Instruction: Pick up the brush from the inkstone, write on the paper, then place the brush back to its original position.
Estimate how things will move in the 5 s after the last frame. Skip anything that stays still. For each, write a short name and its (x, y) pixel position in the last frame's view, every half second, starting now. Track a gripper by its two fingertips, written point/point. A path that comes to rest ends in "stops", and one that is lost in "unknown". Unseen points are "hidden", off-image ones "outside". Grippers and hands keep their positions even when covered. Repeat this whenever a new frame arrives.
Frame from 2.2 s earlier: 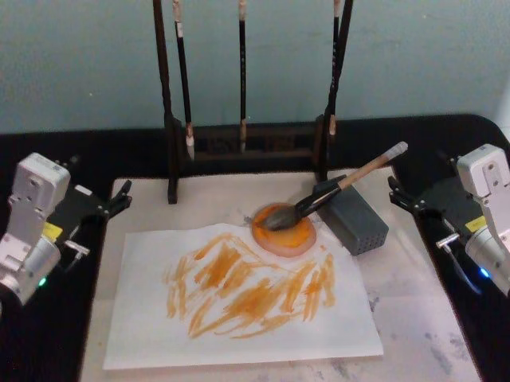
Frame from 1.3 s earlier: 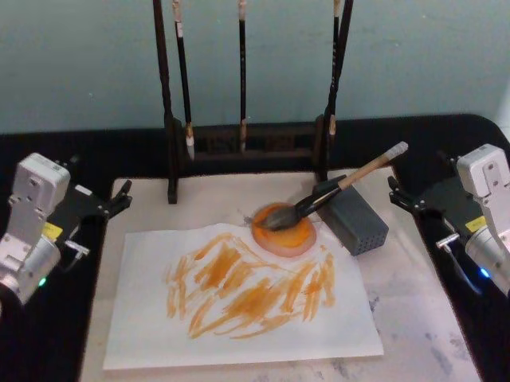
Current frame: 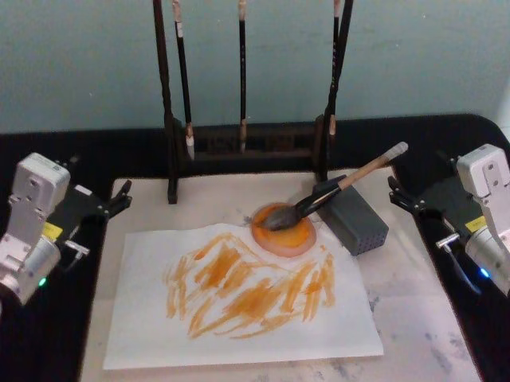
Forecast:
robot's right gripper: (391, 177)/(437, 151) (391, 177)/(437, 151) (388, 175)/(434, 152) (379, 166)/(417, 164) (367, 154)/(398, 164) (361, 149)/(389, 164) (364, 149)/(389, 169) (363, 149)/(387, 170) (364, 150)/(386, 168) (370, 155)/(380, 163) (374, 158)/(378, 162)

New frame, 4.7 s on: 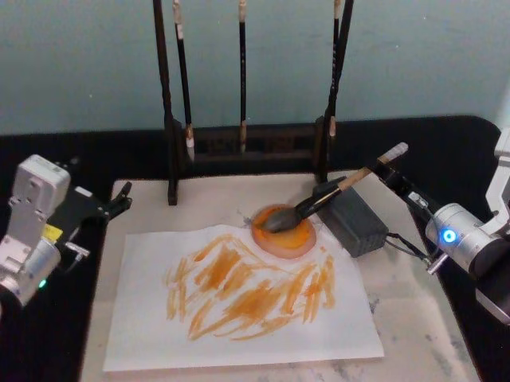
large calligraphy brush with wooden handle: (328, 193) (328, 191) (328, 185) (321, 182) (314, 179) (306, 182) (281, 218) (244, 255) (223, 275) (225, 283) (239, 279)
robot's right gripper: (373, 157)/(379, 162) (374, 158)/(378, 162) (372, 147)/(377, 151) (367, 125)/(373, 128) (347, 113)/(354, 112) (322, 137)/(329, 132) (291, 175)/(298, 167) (250, 212)/(256, 202) (228, 231)/(234, 221) (228, 238)/(233, 228) (242, 237)/(248, 227)

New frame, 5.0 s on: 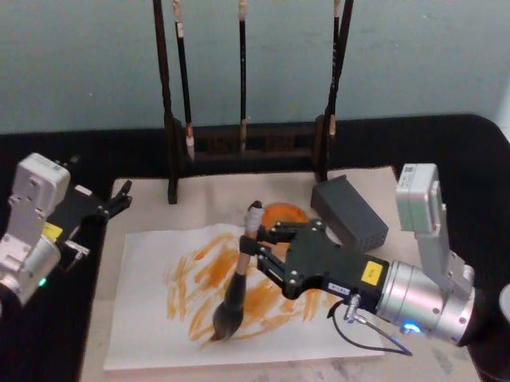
large calligraphy brush with wooden handle: (239, 279) (258, 273) (277, 268) (294, 233) (310, 192) (328, 163) (329, 159) (322, 165) (322, 168) (322, 171) (323, 174)
robot's right gripper: (242, 237)/(248, 227) (268, 237)/(274, 227) (289, 230)/(295, 221) (300, 216)/(307, 207) (323, 154)/(330, 147) (350, 118)/(357, 115) (358, 109)/(364, 110) (353, 118)/(357, 120) (353, 122)/(358, 125) (357, 125)/(361, 128) (355, 128)/(360, 131)

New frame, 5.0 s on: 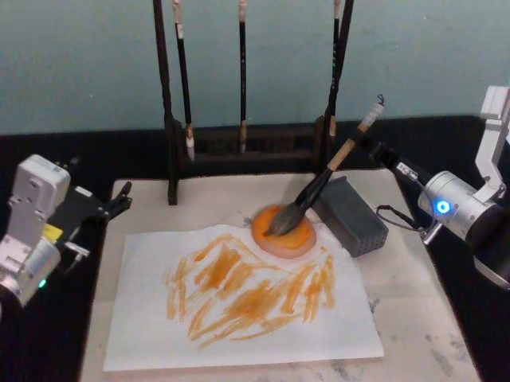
large calligraphy brush with wooden handle: (323, 174) (323, 175) (323, 175) (324, 176) (326, 178) (326, 179) (328, 184) stops
robot's right gripper: (355, 128)/(360, 131) (356, 129)/(361, 132) (355, 129)/(361, 132) (348, 124)/(365, 134) (344, 123)/(369, 137) (344, 123)/(370, 137) (359, 132)/(384, 147) (359, 142)/(385, 156) (365, 150)/(391, 164) (365, 170)/(403, 169) (340, 183)/(384, 165)

